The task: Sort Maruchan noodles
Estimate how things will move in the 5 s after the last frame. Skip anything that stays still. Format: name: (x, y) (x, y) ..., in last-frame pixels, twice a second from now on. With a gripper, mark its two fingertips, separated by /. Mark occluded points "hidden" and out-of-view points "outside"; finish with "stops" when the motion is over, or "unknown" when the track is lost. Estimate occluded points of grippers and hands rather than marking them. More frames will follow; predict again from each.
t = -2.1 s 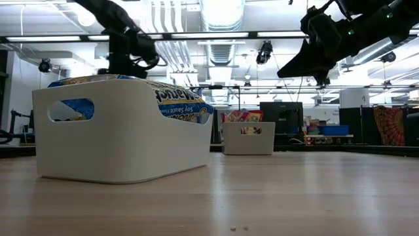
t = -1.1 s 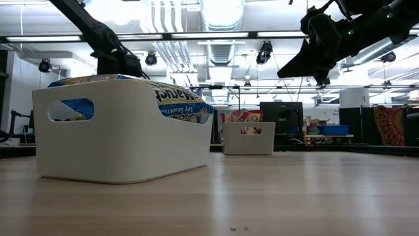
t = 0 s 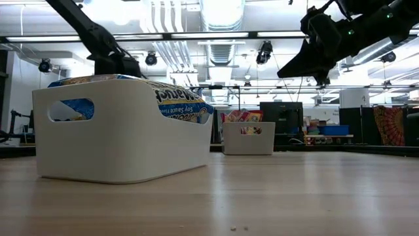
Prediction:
robot's left gripper: (104, 127)/(104, 127) (110, 128)/(110, 128) (120, 127)/(122, 127) (112, 126)/(118, 127) (112, 141)/(118, 141) (116, 142)/(116, 142) (121, 108)/(121, 108) (130, 85)/(130, 85) (131, 108)/(132, 108) (130, 91)/(133, 90) (131, 118)/(132, 118)

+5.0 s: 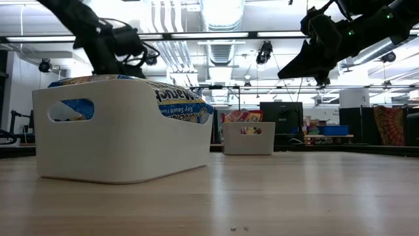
robot's left gripper: (131, 118)/(132, 118) (142, 96)/(143, 95) (143, 120)/(145, 119) (127, 100)/(128, 100) (122, 123)/(124, 122) (110, 110)/(112, 110) (112, 129)/(114, 129) (142, 102)/(143, 101) (149, 96)/(150, 96) (160, 115)/(161, 115) (165, 96)/(166, 96)

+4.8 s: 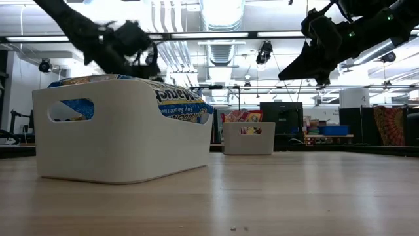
robot's left gripper: (161, 115)/(162, 115) (176, 97)/(177, 96) (181, 125)/(182, 125) (163, 126)/(165, 127) (144, 118)/(145, 119) (164, 77)/(163, 76) (133, 58)/(132, 58) (116, 64)/(115, 63) (107, 46)/(105, 44) (115, 55)/(114, 54) (115, 56)/(114, 54)
robot's right gripper: (278, 77)/(278, 77) (279, 79)/(279, 79) (278, 77)/(278, 77) (277, 76)/(277, 76) (278, 78)/(278, 78) (281, 67)/(281, 67) (298, 59)/(297, 59) (312, 49)/(312, 49) (323, 29)/(323, 29) (322, 37)/(322, 37) (317, 58)/(317, 58)

